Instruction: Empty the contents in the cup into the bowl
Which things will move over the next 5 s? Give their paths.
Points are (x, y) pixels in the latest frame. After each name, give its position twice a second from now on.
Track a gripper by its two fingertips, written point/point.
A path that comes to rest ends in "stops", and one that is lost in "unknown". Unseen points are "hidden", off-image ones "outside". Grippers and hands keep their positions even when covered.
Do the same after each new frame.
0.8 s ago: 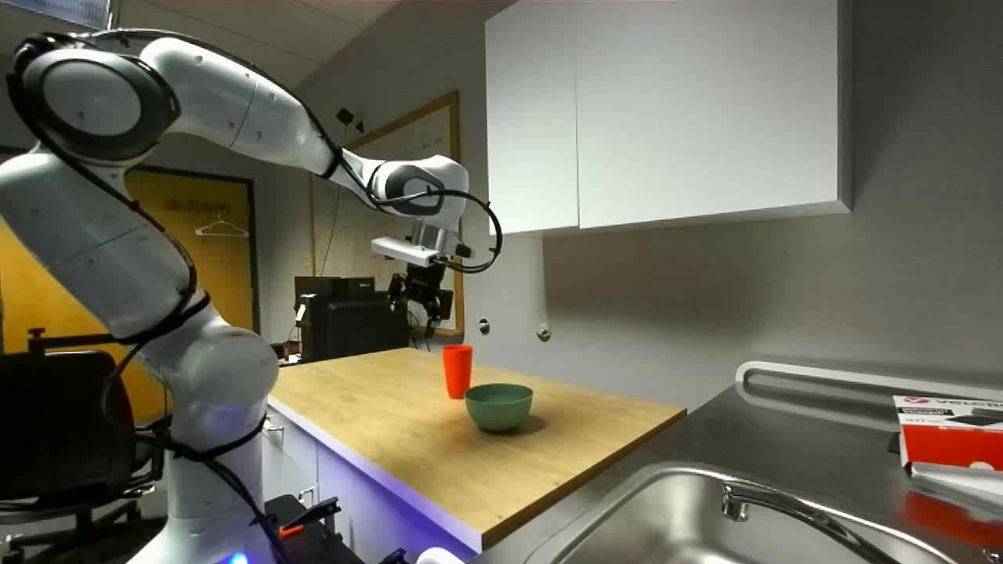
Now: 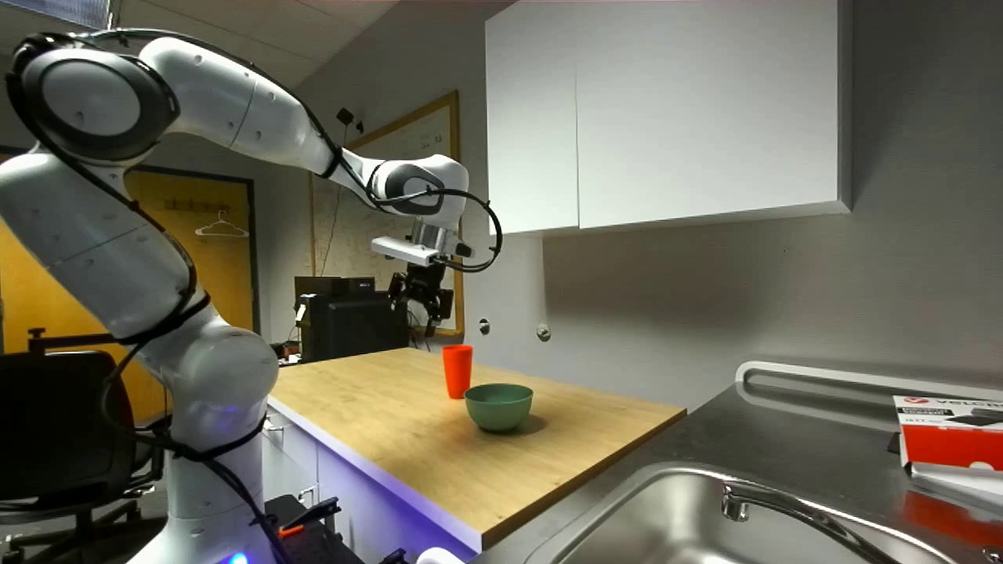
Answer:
red plastic cup: (458, 371) (458, 371) (458, 371) (458, 371) (458, 371) (459, 371) (463, 370) (467, 367) (476, 349) (487, 328) (494, 320)
gripper: (429, 336)/(397, 323) (440, 334)/(409, 323) (457, 325)/(428, 317) (452, 338)/(426, 330) (454, 345)/(429, 337) (460, 358)/(435, 350) (457, 358)/(447, 355) (462, 354)/(460, 353) (467, 335)/(466, 334) (481, 311)/(480, 310) (488, 305)/(487, 303)

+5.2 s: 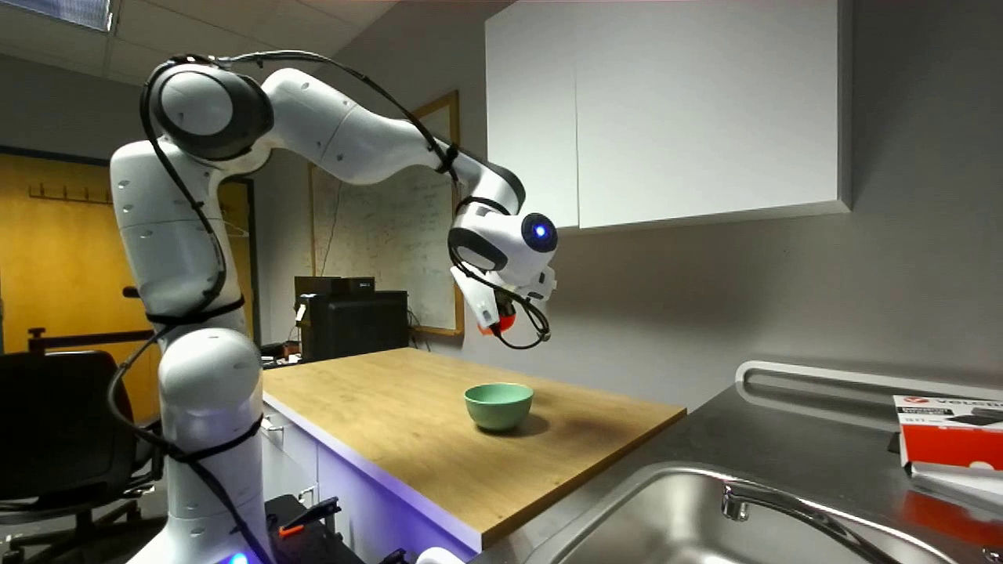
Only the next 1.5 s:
red plastic cup: (495, 318) (493, 330) (485, 337) (480, 335)
gripper: (487, 305)/(487, 304) (484, 321)/(483, 319) (479, 328)/(478, 327) (477, 320)/(477, 318)

